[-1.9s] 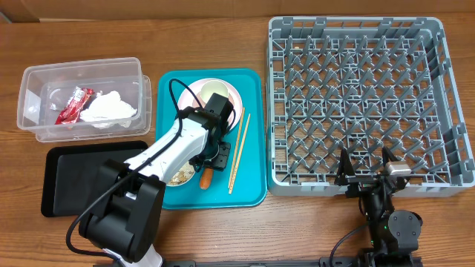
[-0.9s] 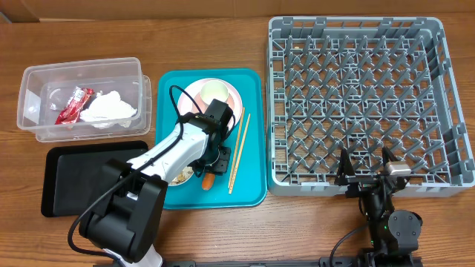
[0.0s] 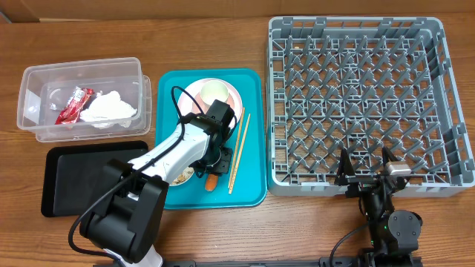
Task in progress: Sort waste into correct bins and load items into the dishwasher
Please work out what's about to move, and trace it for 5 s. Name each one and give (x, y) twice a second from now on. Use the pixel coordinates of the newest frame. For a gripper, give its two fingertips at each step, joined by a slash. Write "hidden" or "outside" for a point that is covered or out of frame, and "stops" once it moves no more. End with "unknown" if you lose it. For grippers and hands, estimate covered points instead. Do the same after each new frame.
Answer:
orange carrot: (215, 168) (212, 154) (173, 129) (94, 141) (89, 161) (88, 168) stops
robot's left gripper: (212, 170)/(219, 171) (215, 154)/(222, 155) (171, 121)/(178, 119) (87, 146)/(91, 140) (86, 170)/(87, 164) (91, 172)/(92, 166) (89, 174)/(92, 159) (91, 170)/(92, 166) (94, 175)/(94, 175) (88, 187)/(88, 187) (94, 187)/(94, 186)

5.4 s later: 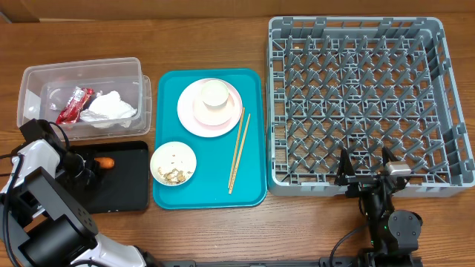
robot's left gripper: (100, 174)/(100, 173) (105, 178)/(105, 178) (102, 163)/(102, 163) (161, 144)/(161, 144) (194, 158)/(204, 157) (193, 161)/(199, 161) (191, 161)/(200, 160) (192, 158)/(199, 157) (192, 158)/(200, 158) (192, 161)/(199, 161) (192, 163)/(198, 162)

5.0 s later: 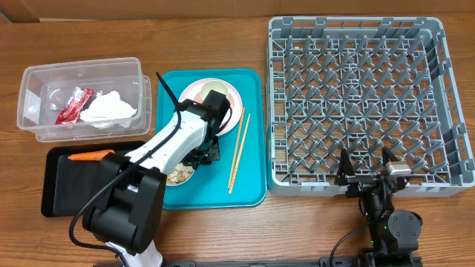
small white bowl: (173, 163) (173, 162) (173, 150) (151, 152) (130, 154) (113, 154) (99, 155) (98, 149) (96, 151) (93, 156) (92, 156)
robot's left gripper: (192, 163)/(198, 162) (194, 164)/(194, 164) (195, 151)/(195, 151) (159, 137)/(159, 137) (137, 141)/(137, 140) (123, 142)/(123, 142) (101, 144)/(101, 144) (102, 139)/(103, 139) (93, 151)/(93, 151) stops

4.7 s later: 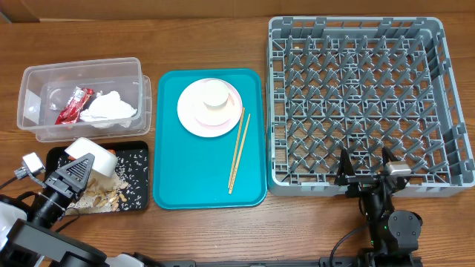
small white bowl: (92, 157) (92, 156) (93, 157) (98, 153) (113, 138) (148, 138) (178, 151) (187, 155) (187, 159) (187, 162) (187, 164)
robot's left gripper: (92, 155)/(92, 155) (91, 154)/(91, 154) (90, 154)/(90, 154) (91, 155)/(91, 155) (113, 132)/(113, 132) (161, 131)/(162, 131) (202, 148)/(202, 148) (208, 155)/(208, 155) (208, 162)/(208, 162) (207, 166)/(210, 166) (205, 164)/(213, 164)

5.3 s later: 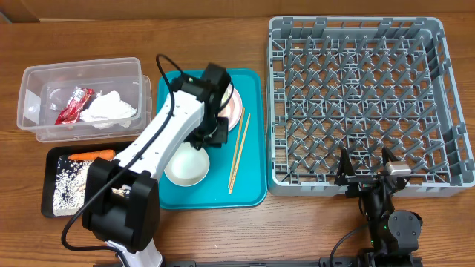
white cup: (215, 96) (215, 96) (215, 96) (215, 96) (217, 93) (219, 92) (219, 92) (227, 91) (229, 84) (229, 76) (230, 81)
robot's left gripper: (206, 143)/(215, 143) (195, 108)/(210, 106) (193, 91)/(207, 88) (198, 102)/(208, 99) (205, 101)/(205, 101) (203, 93)/(203, 93) (203, 93)/(203, 93) (212, 91)/(212, 90) (226, 85)/(226, 85) (216, 74)/(216, 74) (216, 79)/(216, 79)
robot's right gripper: (344, 150)/(383, 148) (344, 150)/(383, 148) (344, 150)/(383, 148) (344, 150)/(383, 148) (344, 150)/(383, 148) (344, 150)/(383, 148) (344, 150)/(383, 148) (344, 150)/(383, 148) (344, 150)/(383, 148) (334, 153)/(372, 144) (314, 173)/(340, 151)

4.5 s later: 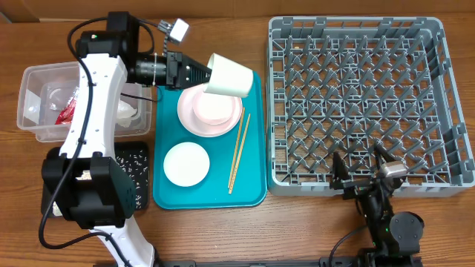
white cup: (229, 76) (230, 81) (236, 86) (244, 88) (252, 90) (260, 92) (261, 93) (261, 92) (261, 92) (265, 86) (271, 79)
robot's left gripper: (216, 74)/(216, 74) (216, 79)/(216, 79) (220, 81)/(220, 81) (236, 85)/(236, 85) (245, 87)/(245, 87) (250, 87)/(250, 87) (252, 89)/(252, 89) (252, 88)/(252, 88) (252, 88)/(252, 88) (251, 88)/(251, 88) (236, 86)/(238, 86)
robot's right gripper: (334, 153)/(372, 144) (314, 173)/(340, 151) (318, 143)/(342, 127) (300, 104)/(318, 101) (284, 122)/(284, 104) (267, 128)/(266, 104) (263, 121)/(266, 94) (263, 116)/(266, 90) (263, 112)/(266, 90) (263, 111)/(266, 91) (266, 95)/(277, 82)

